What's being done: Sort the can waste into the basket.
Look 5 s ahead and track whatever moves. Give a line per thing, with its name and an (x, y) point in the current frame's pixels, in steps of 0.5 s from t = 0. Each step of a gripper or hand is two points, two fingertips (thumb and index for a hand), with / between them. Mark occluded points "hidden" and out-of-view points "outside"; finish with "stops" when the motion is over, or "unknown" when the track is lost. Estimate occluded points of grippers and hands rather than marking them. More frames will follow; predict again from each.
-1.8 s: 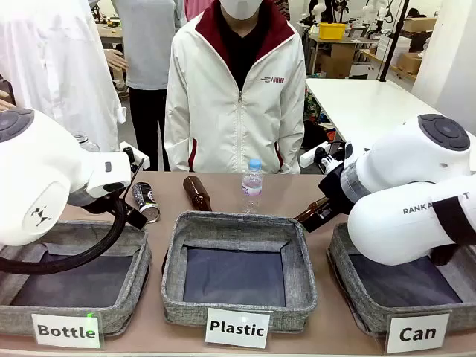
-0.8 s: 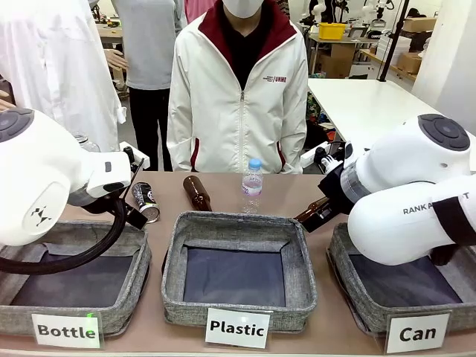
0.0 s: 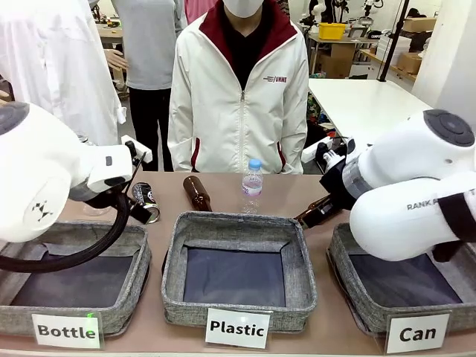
small plastic water bottle with blue cap: (252, 187) (252, 187) (252, 187) (252, 187) (252, 187) (252, 187) (252, 187) (254, 178) (255, 180) (247, 228) (241, 261)
hand on the right: outside outside outside outside outside outside (262, 167)/(271, 183) (252, 172)/(263, 182) (245, 189)/(256, 194) (251, 238)/(261, 246) (248, 222)/(257, 231)
robot's left gripper: (147, 222)/(121, 205) (124, 186)/(102, 179) outside outside outside outside (39, 167)/(33, 190) (144, 202)/(112, 203) (155, 189)/(121, 191) (104, 167)/(87, 177) (13, 186)/(15, 201)
robot's right gripper: (329, 206)/(304, 224) (351, 188)/(326, 193) outside outside outside outside stops

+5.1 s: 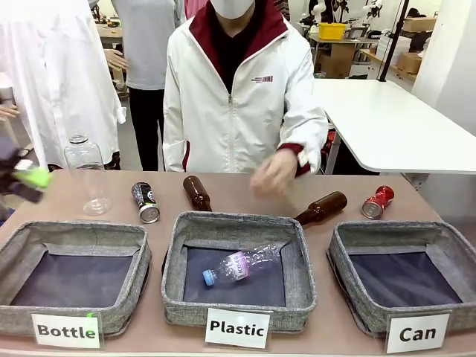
small plastic water bottle with blue cap: (242, 265) (250, 275) (253, 279) stops
brown glass bottle: (199, 196) (199, 196) (199, 196) (199, 196) (199, 196) (198, 196) (184, 199) (116, 218) (86, 250) (86, 263) (88, 259)
hand on the left: outside outside outside outside (197, 169)/(191, 175) (208, 183)/(199, 191) (195, 197)/(181, 209) (129, 213)/(114, 229) (103, 246)/(89, 266) (117, 226)/(103, 240) (171, 181)/(163, 187)
robot's left gripper: (35, 185)/(32, 200) (135, 182)/(104, 191) (153, 183)/(114, 183) (158, 186)/(119, 188) (168, 184)/(132, 188) (161, 173)/(123, 182) (120, 182)/(80, 193) (7, 193)/outside outside outside outside

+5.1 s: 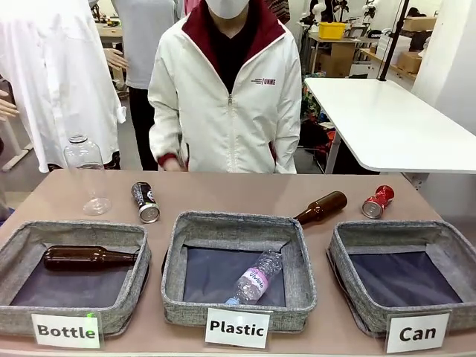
brown glass bottle: (321, 209) (321, 209) (321, 209) (321, 209) (321, 209) (321, 209) (317, 204) (295, 180) (267, 162) (239, 143) (223, 142)
black and green can: (146, 202) (146, 202) (146, 202) (146, 202) (146, 202) (146, 202) (146, 202) (146, 202) (146, 201) (146, 200) (120, 169)
hand on the left: (184, 171)/(177, 176) outside outside outside outside outside outside (198, 169)/(194, 175) (212, 154)/(215, 167) (226, 140)/(236, 159) (222, 139)/(230, 159)
hand on the right: outside outside outside outside (274, 174)/(280, 178) (298, 172)/(306, 179) (314, 196)/(332, 209) (297, 176)/(308, 190) (277, 165)/(283, 176) (258, 153)/(259, 161) outside
robot's left gripper: outside (129, 167)/(90, 182) (163, 177)/(124, 180) (161, 177)/(122, 181) (162, 179)/(125, 181) (166, 177)/(131, 185) (170, 175)/(137, 186) (164, 198)/(132, 206) (154, 208)/(153, 209) (153, 205)/(147, 207) (143, 170)/(127, 172)

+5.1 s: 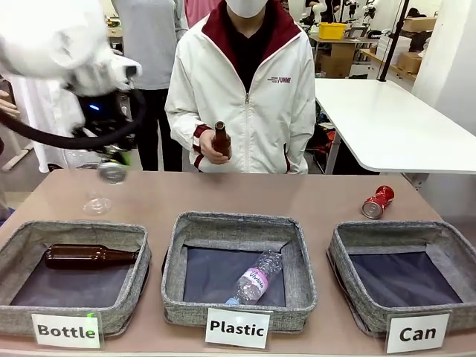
brown glass bottle: (221, 142) (161, 161) (82, 234) (77, 273) (79, 276) stops
black and green can: (113, 161) (1, 134) hidden hidden hidden (54, 163) (187, 191) (297, 210) (372, 220) (417, 227) (446, 237)
hand on the left: (220, 140)/(227, 159) (160, 153)/(147, 175) (89, 225)/(71, 248) (90, 255)/(72, 275) (140, 210)/(128, 219) (202, 155)/(197, 159) outside outside outside outside (117, 156)/(106, 162)
robot's left gripper: (128, 164)/(111, 164) outside outside outside outside (25, 183)/(14, 189) (180, 201)/(169, 198) (323, 218)/(308, 210) (357, 224)/(341, 217) (387, 221)/(371, 210) outside/(464, 235)

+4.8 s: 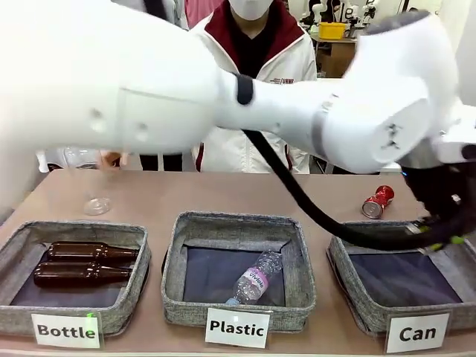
small plastic water bottle with blue cap: (256, 280) (256, 280) (256, 280) (256, 280) (248, 288) (242, 290) (239, 292) stops
black and green can: (443, 231) (451, 245) (434, 280) (430, 289) stops
large clear plastic bottle: (88, 176) hidden hidden (219, 208) (235, 248) (239, 259) (239, 261) (238, 263) stops
hand on the left: (117, 156)/(106, 162) outside outside (216, 205)/(209, 216) (222, 255)/(209, 263) (220, 200)/(210, 206) (216, 150)/(210, 154) outside outside outside outside
robot's left gripper: (459, 234)/(442, 219) (470, 255)/(458, 240) (466, 254)/(448, 229) (471, 252)/(445, 218) (425, 221)/(400, 190) (414, 215)/(390, 185) (387, 199)/(362, 172) (294, 161)/(262, 151) (149, 137)/(131, 162) (4, 160)/(25, 192) (10, 163)/(28, 195)
robot's right gripper: outside outside outside outside outside outside outside outside (403, 213)/(408, 171) (408, 210)/(411, 168) (407, 211)/(409, 169)

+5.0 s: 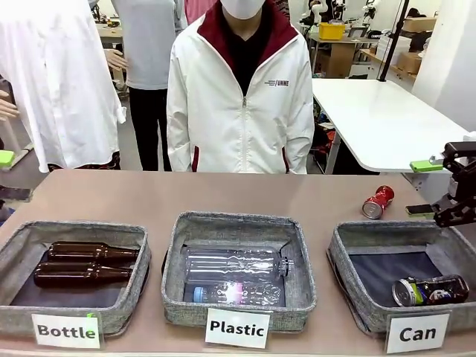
robot's right gripper: (407, 211)/(409, 169) (407, 211)/(409, 169) (408, 192)/(400, 158) (428, 186)/(396, 171) (428, 188)/(394, 175) (415, 178)/(385, 169) (408, 192)/(378, 185) (406, 197)/(376, 189) (406, 203)/(376, 188) (398, 214)/(367, 202) (382, 213)/(375, 211)

